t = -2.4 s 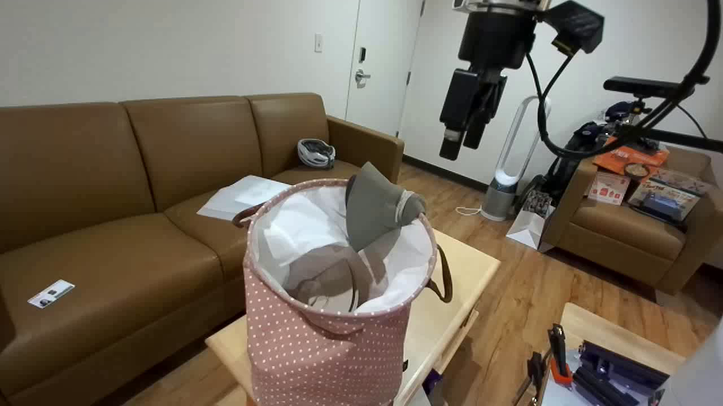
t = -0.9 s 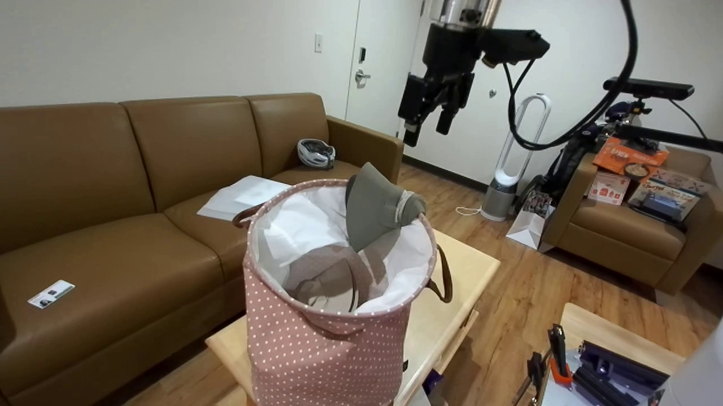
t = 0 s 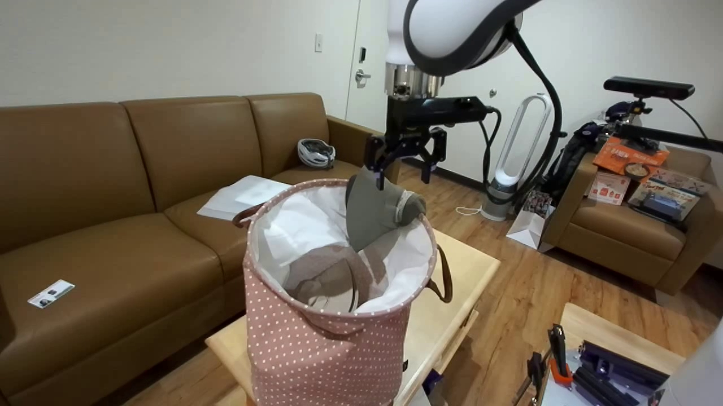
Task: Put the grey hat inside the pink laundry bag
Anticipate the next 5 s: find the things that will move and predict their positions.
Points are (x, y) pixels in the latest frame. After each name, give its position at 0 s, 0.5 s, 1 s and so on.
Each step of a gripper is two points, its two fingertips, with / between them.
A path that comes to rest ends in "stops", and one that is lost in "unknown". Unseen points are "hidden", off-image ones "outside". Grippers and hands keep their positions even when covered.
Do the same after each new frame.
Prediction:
gripper: (423, 182)/(382, 188) (411, 190)/(367, 189) (403, 192)/(365, 185) (393, 204)/(363, 190) (383, 196)/(354, 180) (380, 195)/(350, 180) (376, 200)/(345, 187) (385, 197)/(356, 187) (383, 200)/(355, 192) (383, 203)/(350, 195) (366, 201)/(336, 190)

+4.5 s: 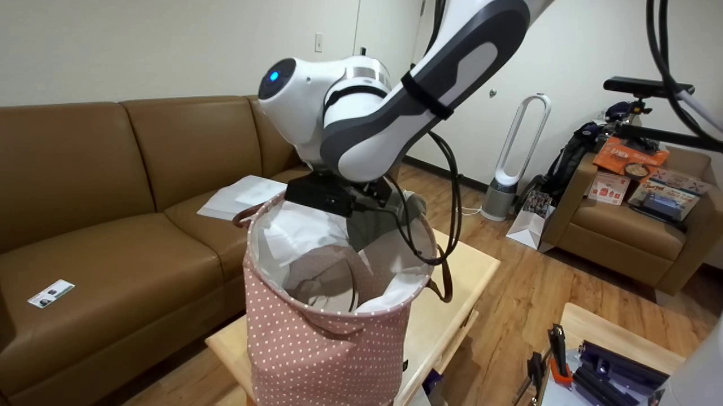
gripper: (382, 203)/(350, 195) (365, 202)/(335, 191) (373, 216)/(352, 210) (363, 210)/(356, 207) (343, 187)/(343, 187) (328, 182)/(328, 182) (295, 181)/(294, 181) (356, 185)/(340, 180) (367, 214)/(339, 206) (359, 233)/(332, 223) (362, 223)/(335, 214)

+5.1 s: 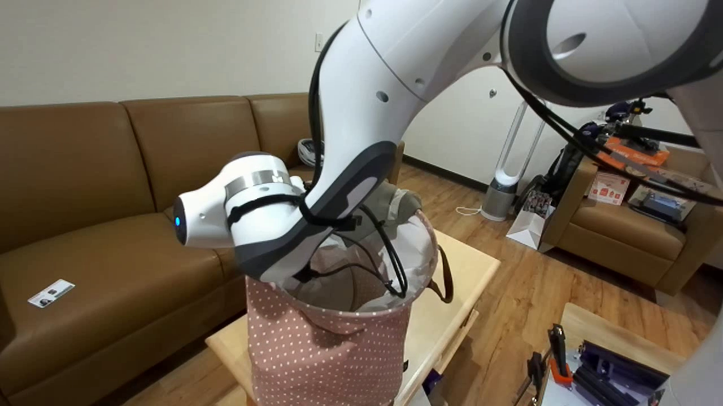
grey hat: (380, 206) (380, 206) (379, 207) (377, 205) (374, 197) (370, 197) (349, 171) (340, 129) (349, 149) (368, 200) (387, 251)
gripper: (359, 219)/(331, 210) (357, 212)/(329, 205) (358, 215)/(330, 209) (374, 207)/(347, 201) (376, 171)/(355, 166) (367, 174)/(359, 173) (345, 136)/(343, 136) (349, 74)/(347, 74) (349, 79)/(346, 78) (381, 141)/(379, 141) (397, 214)/(395, 214)

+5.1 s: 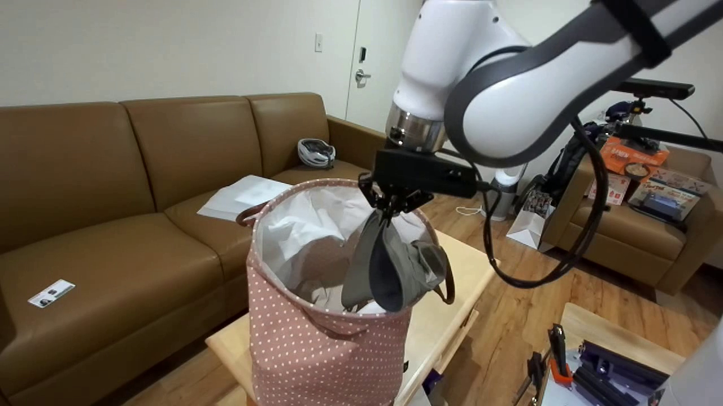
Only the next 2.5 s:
grey hat: (392, 265) (374, 274) (355, 284) (348, 288) stops
gripper: (384, 223)/(382, 223) (354, 231)/(352, 230) (364, 224)/(349, 220) (382, 215)/(347, 209) (383, 184)/(342, 177) (379, 166)/(340, 163)

